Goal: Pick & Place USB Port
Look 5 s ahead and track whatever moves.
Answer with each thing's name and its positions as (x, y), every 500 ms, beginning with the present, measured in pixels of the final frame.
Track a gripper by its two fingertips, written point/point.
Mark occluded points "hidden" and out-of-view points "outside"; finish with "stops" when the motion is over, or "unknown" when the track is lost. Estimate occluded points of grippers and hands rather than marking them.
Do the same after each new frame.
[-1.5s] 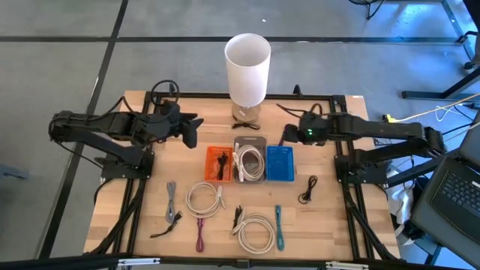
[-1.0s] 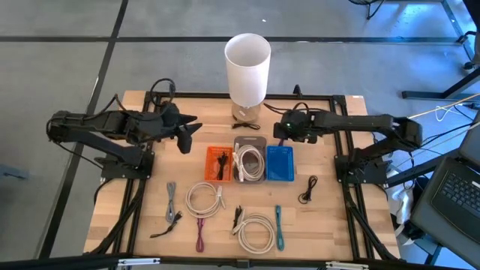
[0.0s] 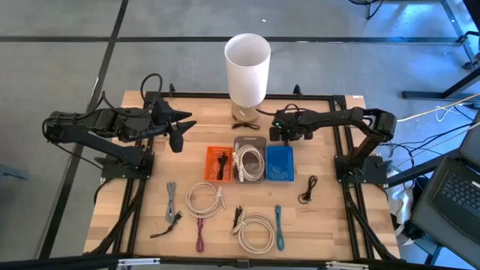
purple bundled cable: hidden hidden hidden (284, 134) (279, 150) (274, 155) (273, 158) stops
robot's right gripper: (284, 138)/(286, 138) (282, 126)/(283, 126) (293, 97)/(294, 97) (284, 141)/(284, 141) (275, 157)/(276, 157) (273, 158)/(274, 158) (272, 161)/(272, 161) (271, 162)/(273, 162) (269, 156)/(277, 155) (288, 132)/(296, 130) (319, 109)/(327, 107)

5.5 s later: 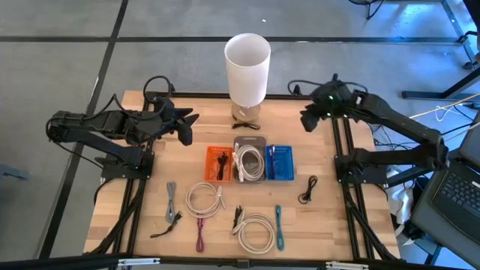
black bundled USB cable: (246, 126) (246, 126) (246, 126) (246, 126) (246, 126) (246, 126) (246, 126) (246, 126) (246, 126) (250, 125) (256, 123)
robot's left gripper: (193, 110)/(199, 114) (193, 110)/(199, 114) (193, 110)/(199, 115) (195, 113)/(201, 118) (203, 120)/(208, 126) stops
robot's right gripper: (299, 113)/(304, 108) (277, 120)/(280, 115) (265, 127)/(267, 123) (262, 132)/(263, 129) (258, 125)/(259, 122) (258, 127)/(259, 124) (255, 126)/(256, 123) (256, 126)/(258, 123) (256, 130)/(257, 128) (259, 130)/(259, 130) (269, 127)/(269, 127)

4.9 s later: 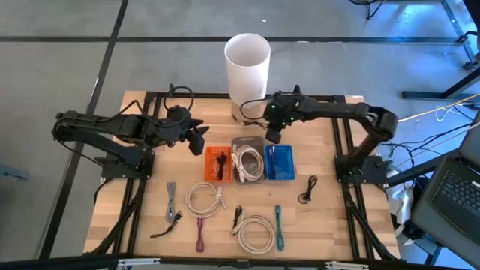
black bundled USB cable: (256, 124) (259, 121) (261, 118) (259, 121) (256, 123) (254, 125) (247, 123) (230, 120) (215, 125) (223, 148) (223, 157)
robot's left gripper: (204, 122)/(209, 127) (208, 123)/(213, 129) (240, 124)/(242, 132) (250, 116)/(250, 125) (261, 114)/(259, 123) (264, 126)/(264, 128) (260, 124)/(260, 126) (228, 107)/(228, 109) (221, 117)/(222, 118) (226, 144)/(227, 145) (221, 162)/(222, 162)
robot's right gripper: (268, 128)/(268, 128) (272, 134)/(272, 134) (271, 126)/(271, 126) (266, 134)/(266, 134) (262, 136)/(262, 136) (261, 137)/(261, 137) (269, 139)/(270, 129) (322, 117)/(328, 111) (332, 108)/(338, 103) stops

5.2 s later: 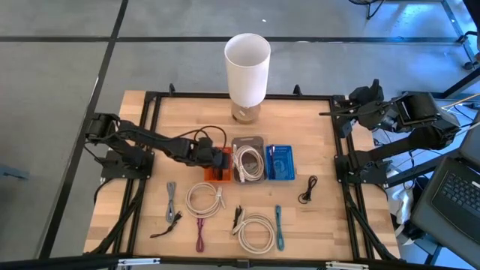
robot's left gripper: (217, 162)/(218, 162) (219, 164)/(220, 164) (222, 164)/(226, 165) (221, 164)/(228, 165) (219, 150)/(224, 152) (203, 168)/(204, 172) (181, 190)/(186, 196) (186, 183)/(193, 187) (190, 190)/(197, 194) (185, 192)/(189, 194) (188, 194)/(189, 194)

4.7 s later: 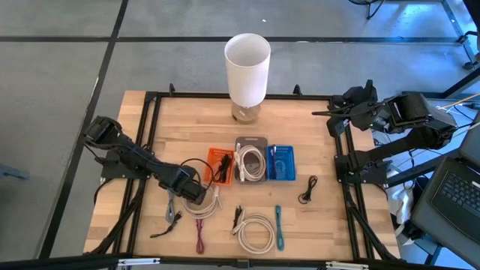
white coiled cable: (201, 201) (205, 198) (222, 163) (237, 136) (242, 147) (245, 154) (247, 158) (249, 161) stops
robot's left gripper: (187, 193)/(188, 194) (192, 191)/(193, 192) (213, 139)/(214, 140) (230, 122)/(230, 123) (236, 131)/(237, 132) (240, 138)/(241, 139) (243, 145)/(244, 146) (242, 146)/(243, 151) (240, 137)/(244, 146) (224, 124)/(230, 135) (190, 146)/(197, 153)
robot's right gripper: (327, 107)/(333, 102) (327, 107)/(333, 102) (328, 106)/(333, 102) (327, 107)/(332, 102) (326, 107)/(332, 102) (326, 107)/(332, 102) (327, 106)/(332, 102) (326, 107)/(332, 102) (327, 107)/(332, 103) (309, 137)/(312, 132) (291, 181)/(293, 178)

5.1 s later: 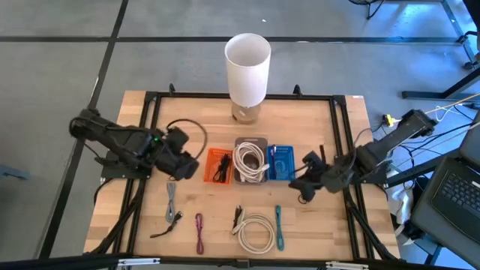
teal bundled cable: (279, 228) (279, 228) (279, 228) (279, 228) (280, 227) (282, 211) (286, 172) (284, 155) (281, 156) (280, 159) (280, 160)
robot's left gripper: (182, 149)/(189, 155) (168, 147)/(174, 151) (165, 140)/(171, 144) (164, 133)/(170, 138) (163, 129)/(170, 133) (167, 127)/(173, 132) (170, 129)/(176, 134) stops
robot's right gripper: (289, 186)/(291, 184) (279, 206)/(280, 205) (280, 220)/(285, 218) (276, 217)/(284, 214) (277, 216)/(278, 215) (277, 202)/(278, 202) (285, 160)/(285, 160) (282, 134)/(283, 134) (274, 146)/(275, 146) (277, 151)/(278, 151) (273, 148)/(281, 147)

